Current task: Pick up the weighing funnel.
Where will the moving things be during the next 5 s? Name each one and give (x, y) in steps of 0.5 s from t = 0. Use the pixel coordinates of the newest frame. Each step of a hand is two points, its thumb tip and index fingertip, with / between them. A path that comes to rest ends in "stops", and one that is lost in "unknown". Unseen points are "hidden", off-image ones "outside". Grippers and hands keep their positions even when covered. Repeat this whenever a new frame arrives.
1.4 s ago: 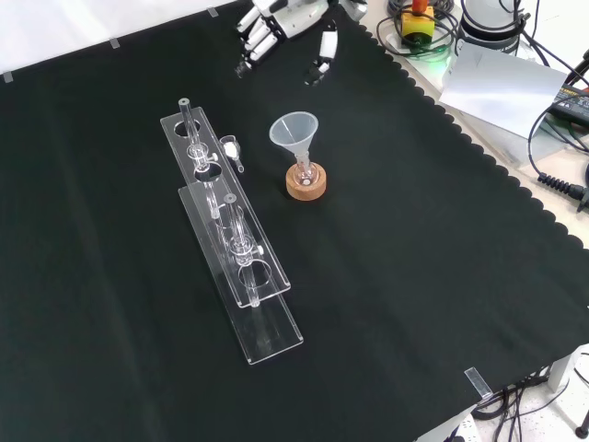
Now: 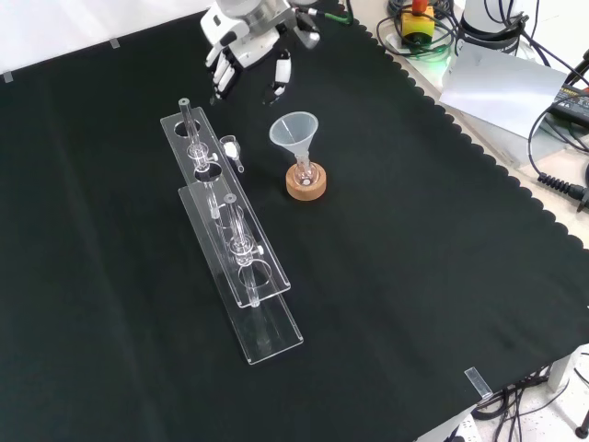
white five-fingered robot hand: (268, 101)/(214, 101) (261, 116)/(213, 115) (254, 131)/(211, 129) (251, 139)/(212, 137) (250, 141)/(213, 139) (248, 143)/(214, 142) (247, 145)/(214, 144) (246, 147)/(215, 146) stops

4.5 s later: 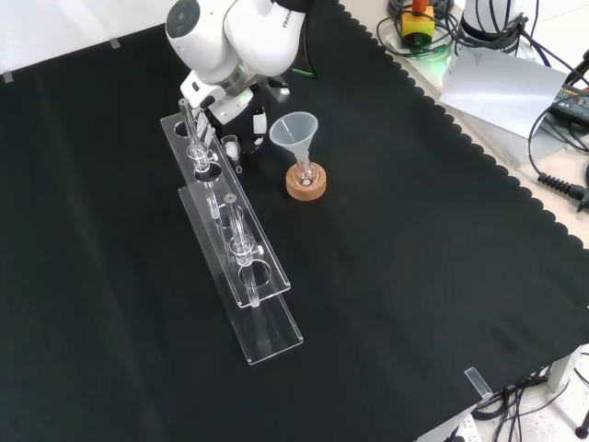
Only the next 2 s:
small glass weighing funnel with white powder: (232, 151) (233, 149) (231, 134) (231, 115) (233, 102)
white five-fingered robot hand: (244, 150)/(217, 149) (245, 148)/(219, 147) (244, 132)/(218, 132) (244, 114)/(219, 114) (247, 101)/(220, 100)

